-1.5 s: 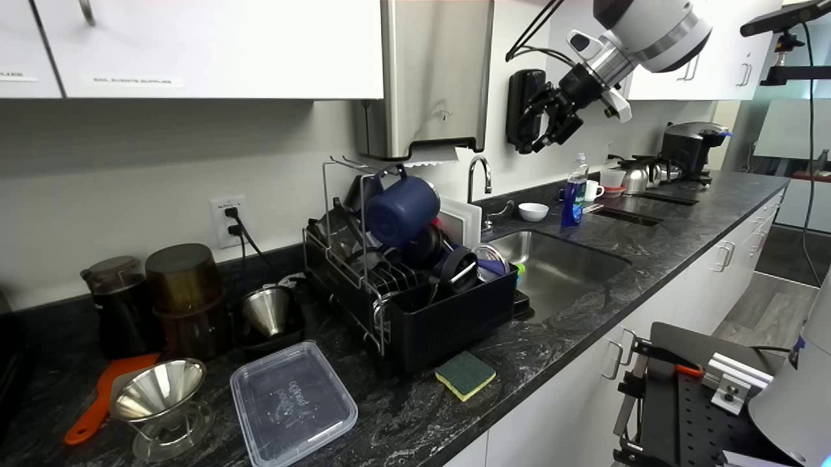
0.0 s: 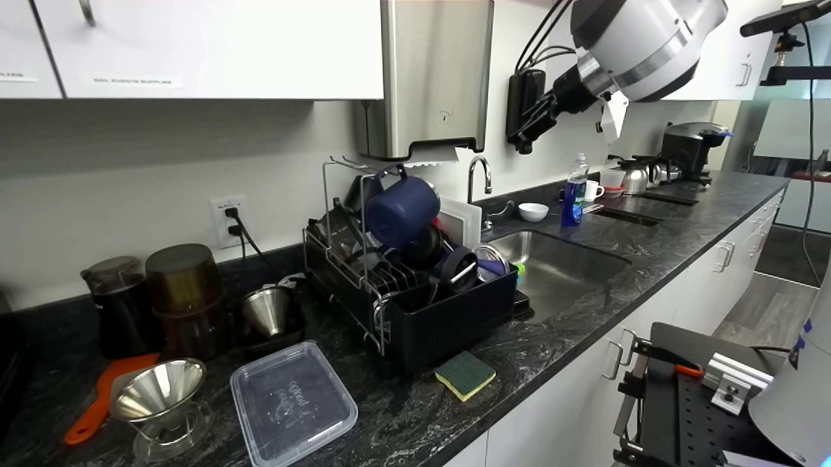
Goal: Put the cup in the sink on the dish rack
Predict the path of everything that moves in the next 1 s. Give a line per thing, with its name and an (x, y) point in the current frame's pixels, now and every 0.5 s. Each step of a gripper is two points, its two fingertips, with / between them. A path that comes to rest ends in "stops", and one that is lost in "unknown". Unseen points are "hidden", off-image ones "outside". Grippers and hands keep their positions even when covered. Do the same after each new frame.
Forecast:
gripper: (525, 118)/(514, 140) (529, 157)/(522, 177) (527, 155)/(525, 174)

